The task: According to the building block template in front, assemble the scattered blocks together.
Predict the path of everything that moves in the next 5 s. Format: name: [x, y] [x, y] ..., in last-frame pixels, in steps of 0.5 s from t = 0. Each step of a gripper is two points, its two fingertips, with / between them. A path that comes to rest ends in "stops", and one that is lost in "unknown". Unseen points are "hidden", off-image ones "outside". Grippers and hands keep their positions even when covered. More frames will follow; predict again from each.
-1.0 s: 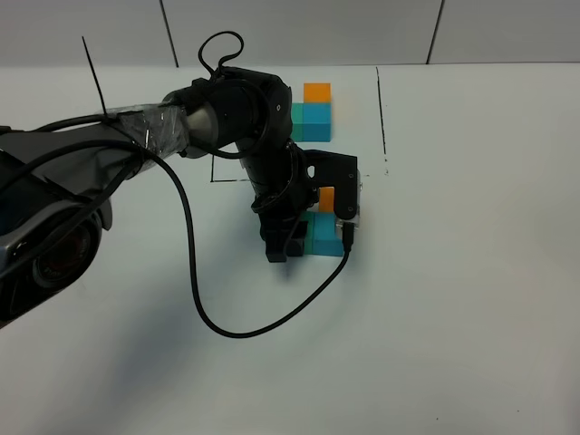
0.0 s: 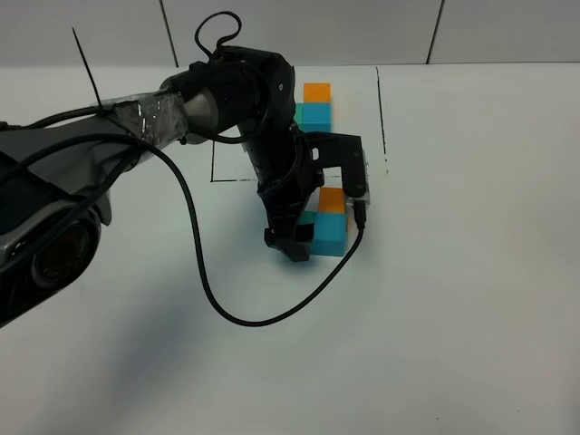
black robot gripper: [300, 259]/[295, 245] [238, 165]/[234, 153] [56, 123]/[52, 111] outside outside outside outside outside outside outside outside

